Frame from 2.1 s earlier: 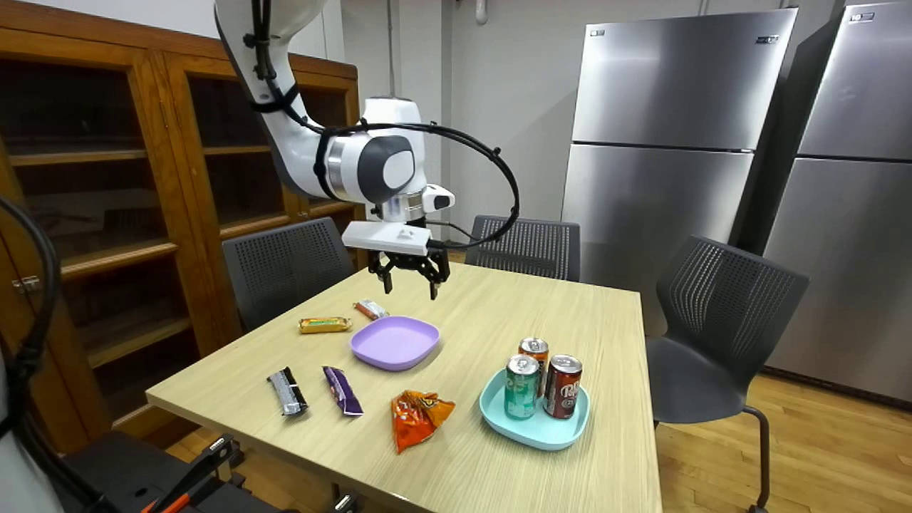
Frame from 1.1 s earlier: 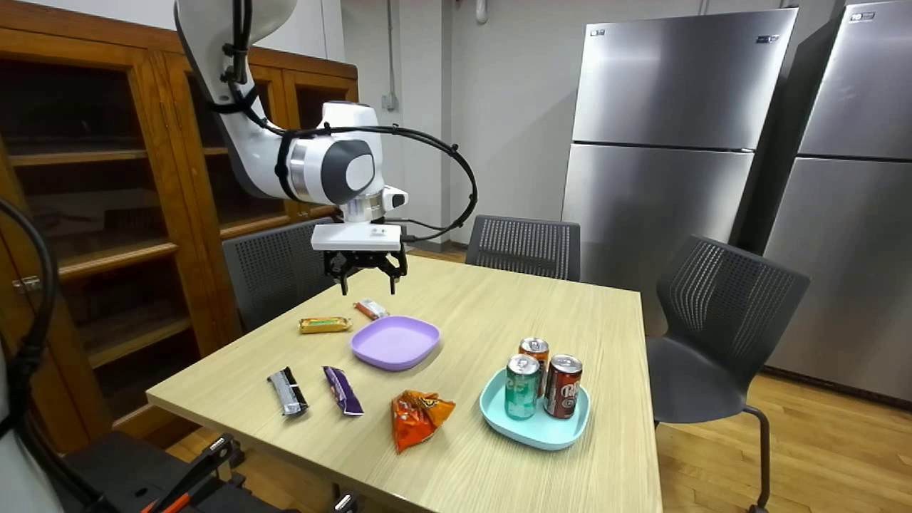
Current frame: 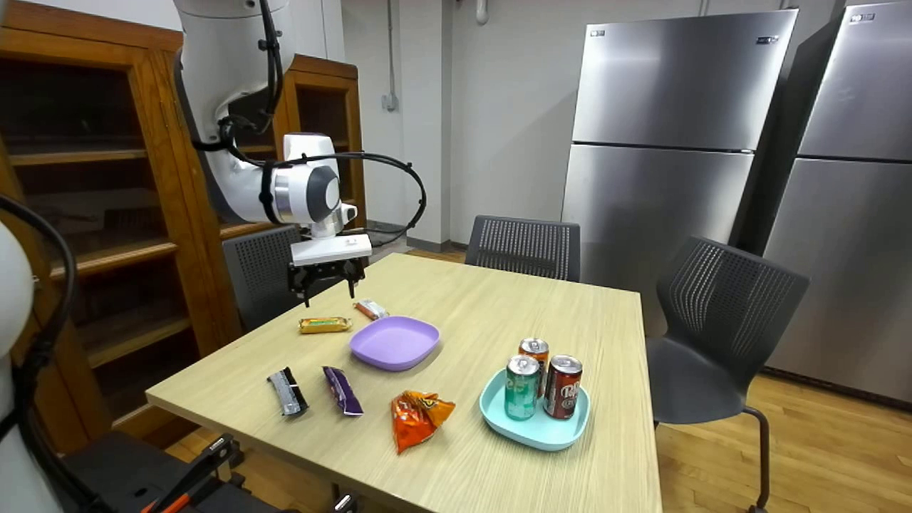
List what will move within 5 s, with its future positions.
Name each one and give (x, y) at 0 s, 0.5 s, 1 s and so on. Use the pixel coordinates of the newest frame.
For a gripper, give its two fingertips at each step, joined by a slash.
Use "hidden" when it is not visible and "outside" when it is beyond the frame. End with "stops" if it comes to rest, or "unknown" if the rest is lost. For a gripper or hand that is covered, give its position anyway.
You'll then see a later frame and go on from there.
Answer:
gripper: (350, 295)/(310, 305) (351, 292)/(314, 303) (354, 293)/(318, 304) (359, 296)/(324, 307) (372, 297)/(338, 308) (376, 297)/(344, 308) (380, 298)/(350, 309) (382, 303)/(358, 312) (379, 304)/(366, 308) (380, 293)/(367, 298) (388, 286)/(375, 291)

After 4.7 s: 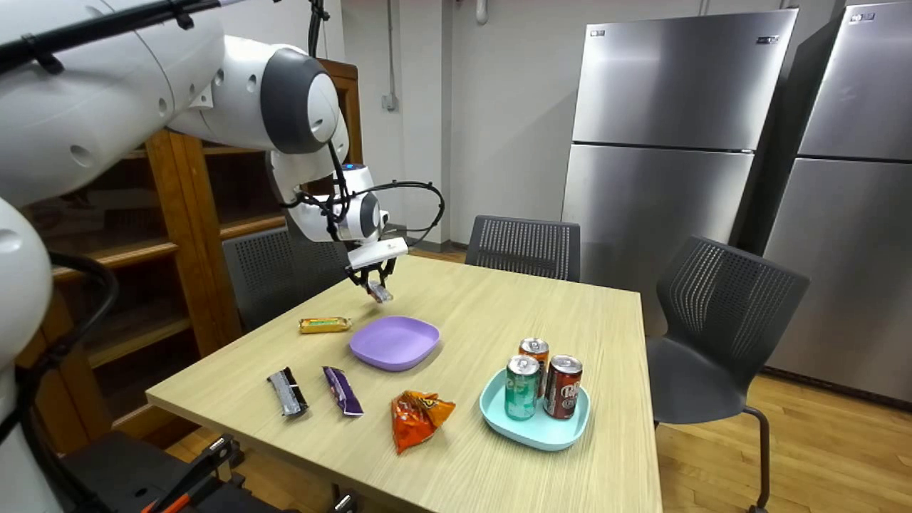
white and red snack bar: (378, 291) (388, 302) (399, 314) (407, 325) (402, 332) (398, 339) stops
gripper: (383, 287)/(370, 292) (394, 290)/(381, 295) (409, 306)/(394, 311) (413, 321)/(398, 326) (415, 322)/(392, 330) (408, 304)/(373, 315) (375, 299)/(340, 312) (362, 300)/(328, 314) (357, 303)/(323, 318) (330, 310)/(300, 327) (324, 311)/(300, 329)

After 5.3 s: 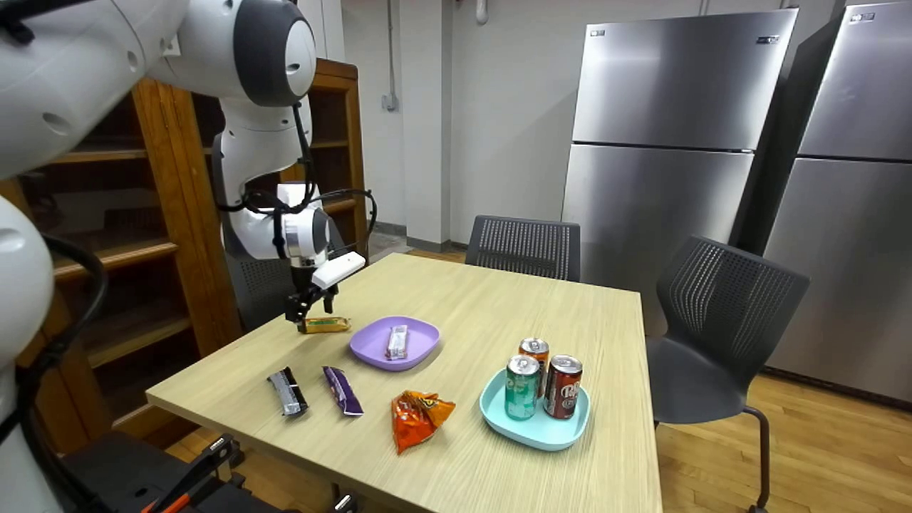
yellow granola bar: (325, 325) (325, 325) (329, 321) (339, 302) (358, 299) (378, 314) (394, 328) (402, 332) stops
gripper: (327, 312)/(305, 330) (331, 315)/(314, 331) (328, 317)/(320, 325) (338, 300)/(330, 308) (359, 296)/(349, 304) (381, 310)/(370, 318) (396, 325)/(384, 333) (403, 325)/(390, 333) (406, 314)/(380, 330) (382, 301)/(354, 319) (342, 303)/(316, 324)

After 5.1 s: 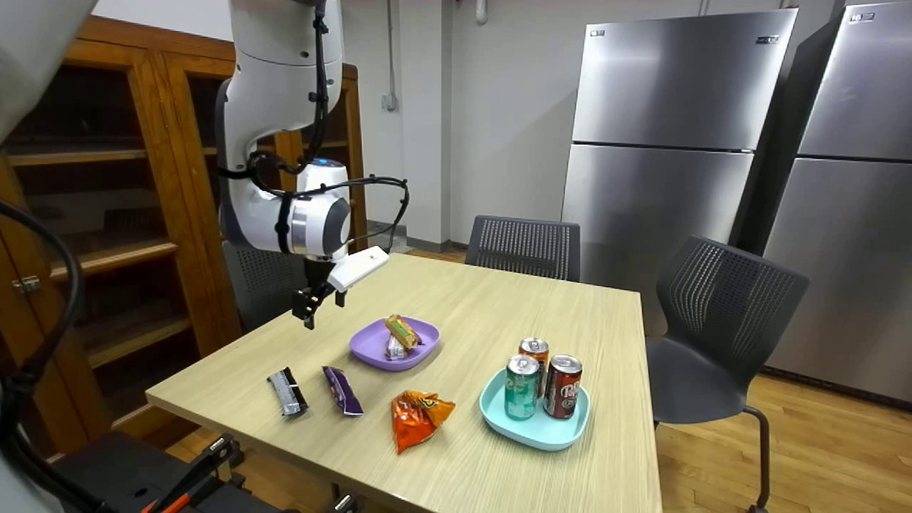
silver and black snack bar: (286, 392) (286, 392) (286, 392) (286, 392) (286, 392) (287, 392) (292, 388) (296, 364) (320, 334) (357, 317) (374, 324)
gripper: (337, 305)/(311, 326) (308, 326)/(279, 348) (295, 348)/(261, 370) (299, 362)/(260, 383) (300, 369)/(259, 391) (297, 377)/(266, 394) (292, 379)/(280, 385) (294, 356)/(283, 362) (319, 325)/(309, 331) (359, 306)/(350, 312) (373, 316)/(364, 322)

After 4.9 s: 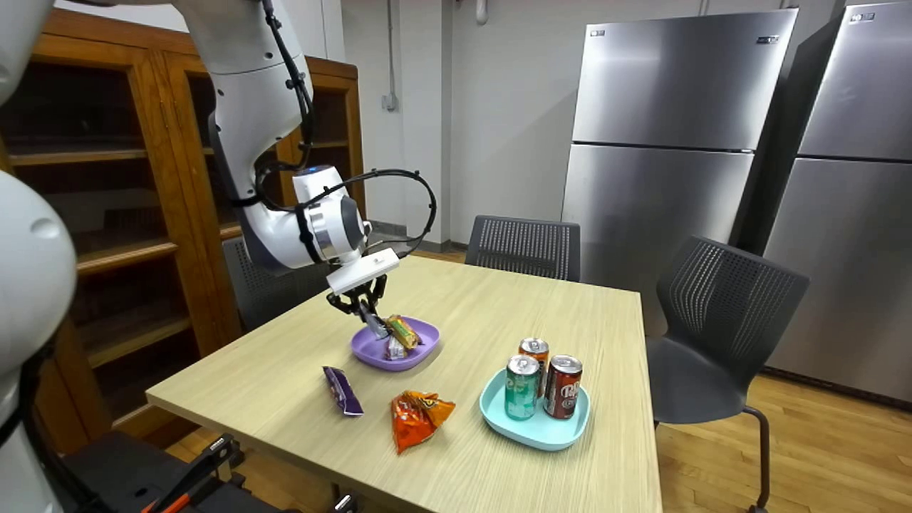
gripper: (373, 314)/(364, 320) (379, 323)/(367, 329) (384, 312)/(353, 328) (368, 305)/(334, 323) (357, 323)/(321, 342) (355, 339)/(318, 359) (356, 350)/(317, 370) (363, 362)/(322, 381) (360, 372)/(319, 390) (361, 374)/(321, 392) (353, 382)/(334, 391)

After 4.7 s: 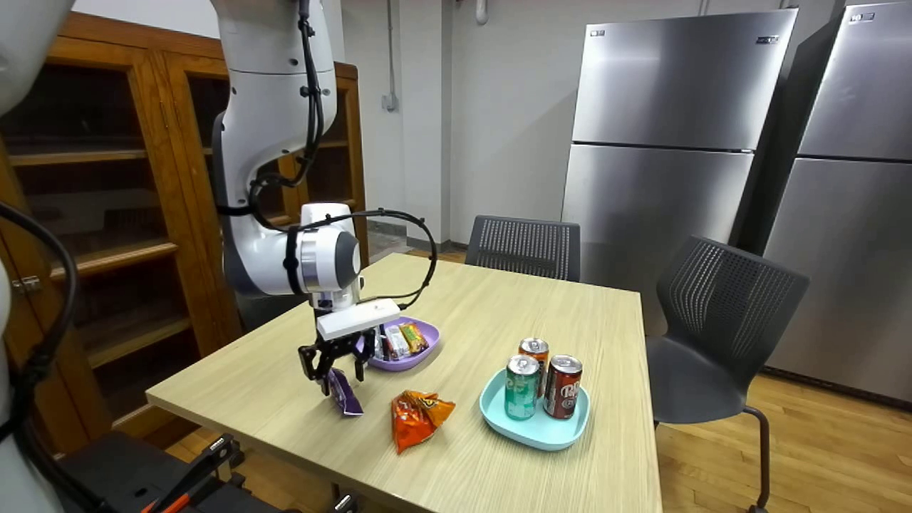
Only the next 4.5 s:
purple snack bar: (342, 390) (350, 384) (349, 366) (357, 346) (369, 330) (386, 321) (386, 337) stops
gripper: (358, 378)/(327, 392) (349, 383)/(342, 386) (346, 367)/(340, 370) (353, 347)/(347, 350) (366, 329)/(361, 332) (385, 319)/(380, 321) (387, 319)/(372, 327) (394, 307)/(361, 324) (384, 301)/(351, 320) (368, 291)/(336, 314)

